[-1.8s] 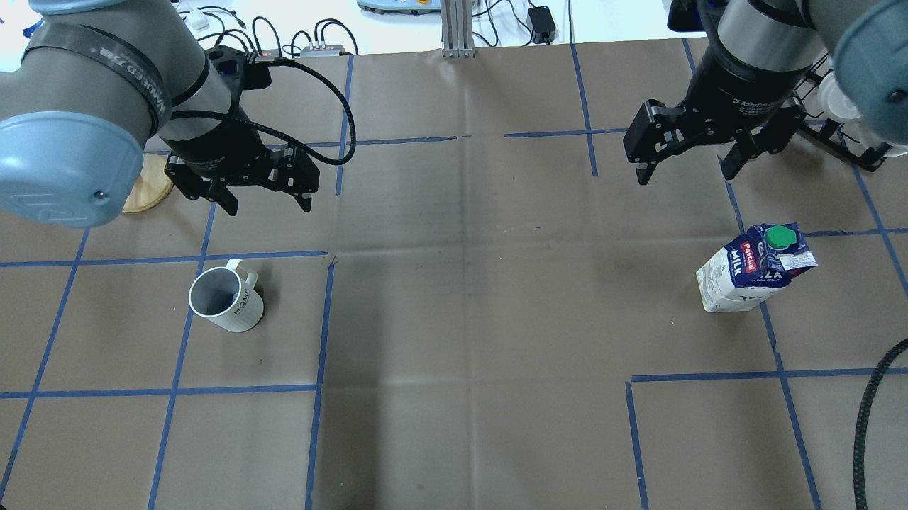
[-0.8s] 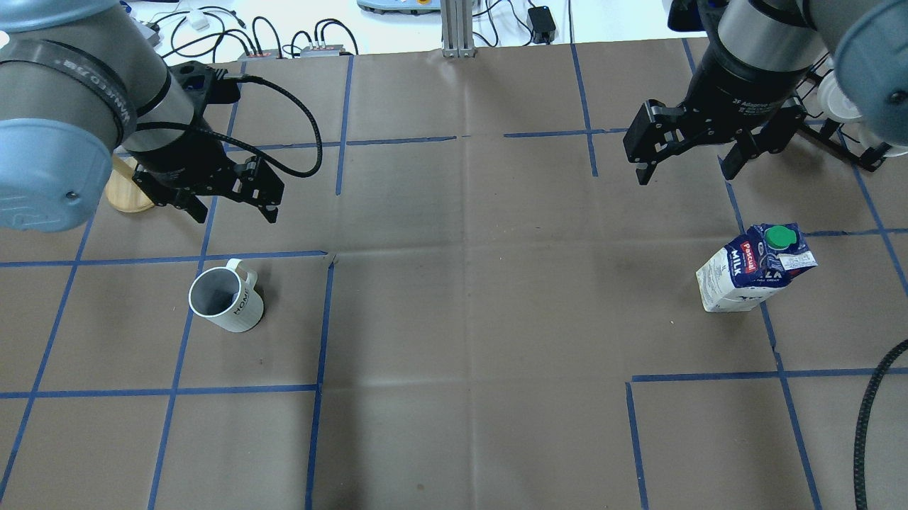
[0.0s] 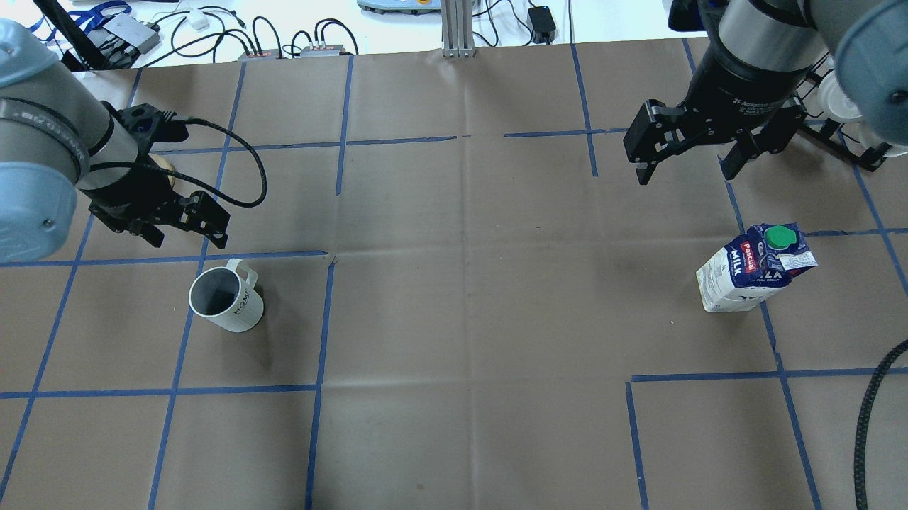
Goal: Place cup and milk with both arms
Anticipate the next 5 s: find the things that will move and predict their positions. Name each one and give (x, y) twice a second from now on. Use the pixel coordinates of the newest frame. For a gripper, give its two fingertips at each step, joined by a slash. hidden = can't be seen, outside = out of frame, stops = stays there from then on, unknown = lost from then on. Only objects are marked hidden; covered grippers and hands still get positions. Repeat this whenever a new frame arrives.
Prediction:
white mug: (226, 296) (226, 296) (222, 295) (218, 293) (215, 292) (223, 276) (271, 236) (299, 223) (327, 210) (360, 190) (393, 172)
robot's left gripper: (148, 263)/(204, 264) (149, 284)/(201, 285) (158, 280)/(208, 282) (171, 288)/(215, 289) (189, 294)/(193, 294) (198, 279)/(200, 280) (245, 238)/(247, 239) (286, 220)/(288, 220) (300, 215)/(302, 215) (330, 192)/(332, 192) (369, 174)/(372, 174)

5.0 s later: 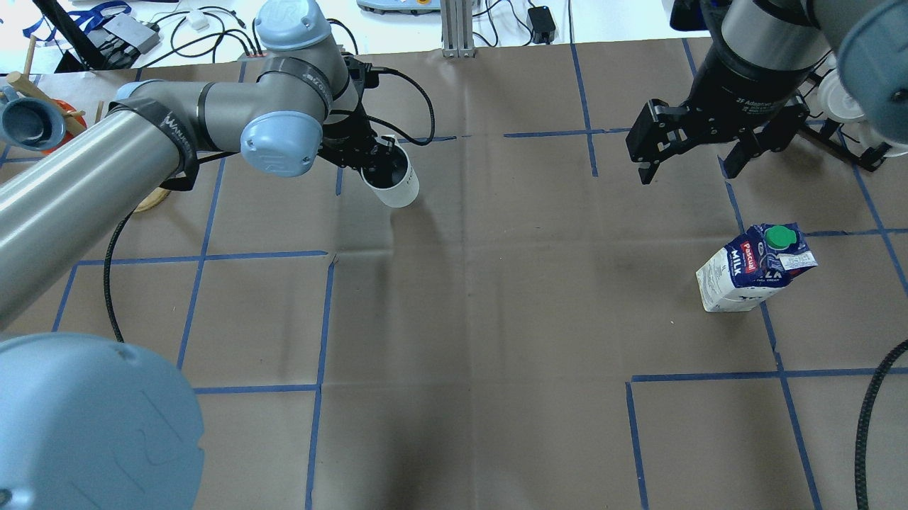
white mug: (390, 173) (419, 163) (438, 156) stops
robot's left gripper: (366, 175)/(368, 175) (400, 163)/(403, 164) (414, 157)/(417, 157) (407, 157)/(425, 158) (372, 145)/(423, 147) (290, 143)/(352, 146) (195, 172)/(271, 174) (176, 226)/(253, 225) (188, 242)/(263, 241) (201, 262)/(274, 262) (208, 271)/(281, 273)
robot's right gripper: (647, 176)/(725, 172) (647, 176)/(725, 172) (646, 177)/(724, 172) (647, 177)/(724, 173) (659, 178)/(736, 173) (674, 187)/(751, 182) (716, 175)/(791, 169) (778, 183)/(849, 177) (765, 208)/(830, 202) (764, 241)/(827, 237) (764, 234)/(827, 231)

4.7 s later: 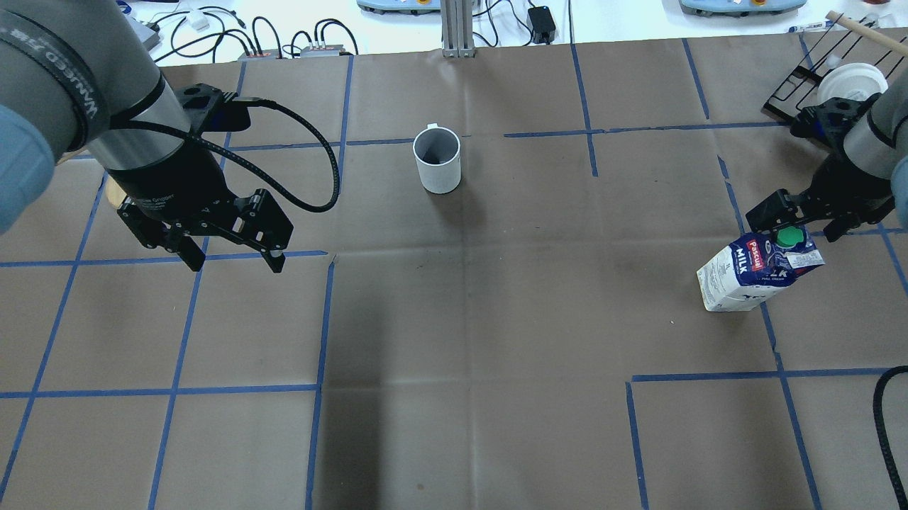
blue and white milk carton: (756, 268) (754, 266) (752, 268) (751, 269) (749, 270) (750, 266) (752, 261) (702, 185) (608, 133) (520, 132) (494, 147)
robot's right gripper: (764, 239)/(827, 235) (763, 232)/(826, 229) (746, 230)/(807, 229) (732, 241)/(790, 241) (734, 242)/(791, 242) (738, 258)/(789, 257) (759, 244)/(780, 244) (738, 165)/(760, 164) (608, 111)/(628, 109) (517, 112)/(536, 111) (487, 133)/(508, 133)

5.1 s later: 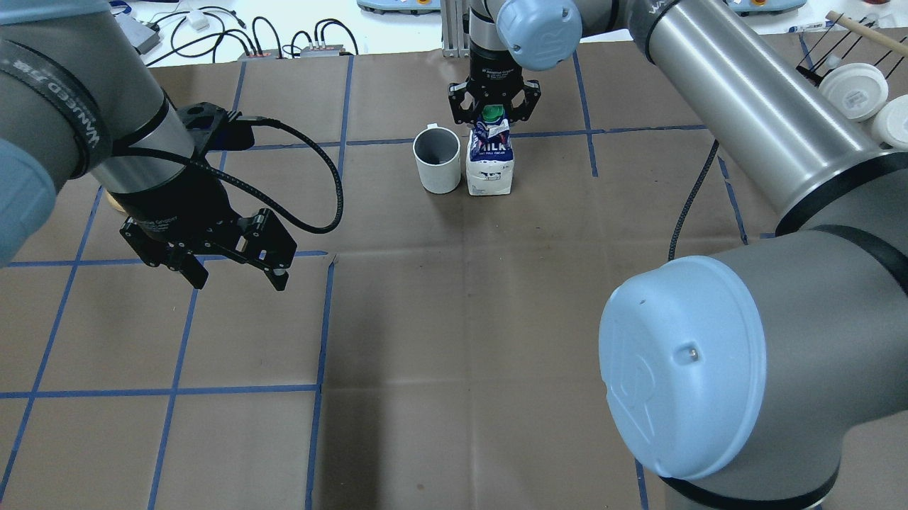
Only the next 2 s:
robot's right gripper: (484, 134)/(506, 134) (478, 118)/(530, 117) (524, 88)/(586, 85) (626, 131)/(702, 126) (640, 190)/(718, 188)

